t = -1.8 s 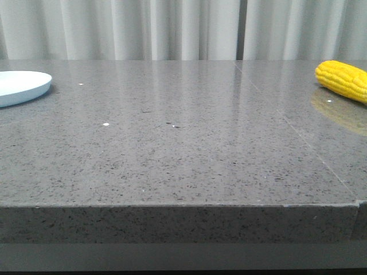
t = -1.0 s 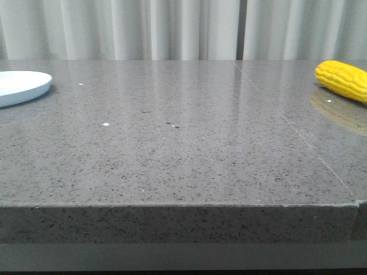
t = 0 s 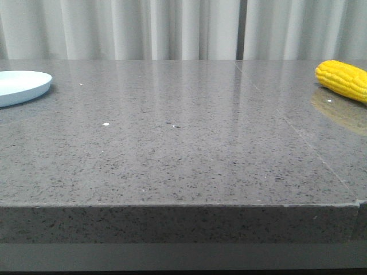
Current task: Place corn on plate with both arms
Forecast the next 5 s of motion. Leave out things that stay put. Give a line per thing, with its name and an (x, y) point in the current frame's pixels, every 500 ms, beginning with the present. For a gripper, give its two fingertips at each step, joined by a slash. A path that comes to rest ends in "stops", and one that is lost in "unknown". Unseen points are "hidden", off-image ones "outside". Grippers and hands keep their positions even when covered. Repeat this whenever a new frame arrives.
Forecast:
light blue plate: (0, 89) (0, 89) (0, 89) (0, 89) (0, 89) (0, 89) (0, 89) (0, 89) (0, 85) (44, 53) (109, 72)
robot's left gripper: outside outside outside outside outside outside outside outside outside outside (88, 38)/(88, 38)

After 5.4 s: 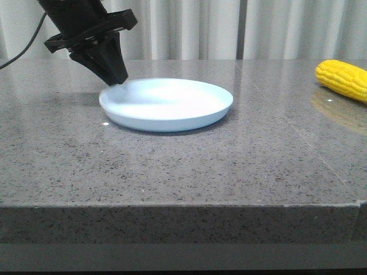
yellow corn cob: (350, 82) (350, 82) (350, 82) (350, 82) (350, 82) (350, 82) (350, 82) (350, 82) (350, 82) (338, 64) (261, 42)
robot's left gripper: (117, 59)/(124, 58) (89, 17)/(110, 17) outside outside outside stops
robot's right gripper: outside outside outside outside outside outside outside (353, 64)/outside (329, 86)/outside (335, 83)/(359, 83) (232, 52)/(256, 52)

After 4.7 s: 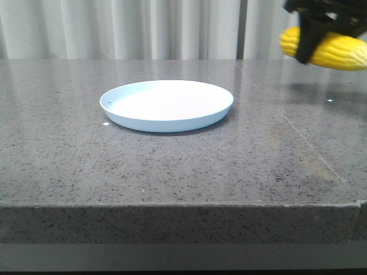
yellow corn cob: (328, 50) (221, 48) (173, 82) (164, 92) stops
robot's right gripper: (301, 61)/(325, 60) (186, 55)/(213, 58) (156, 89)/(185, 96) (155, 64)/(197, 71) (249, 5)/(293, 4) outside outside outside outside stops

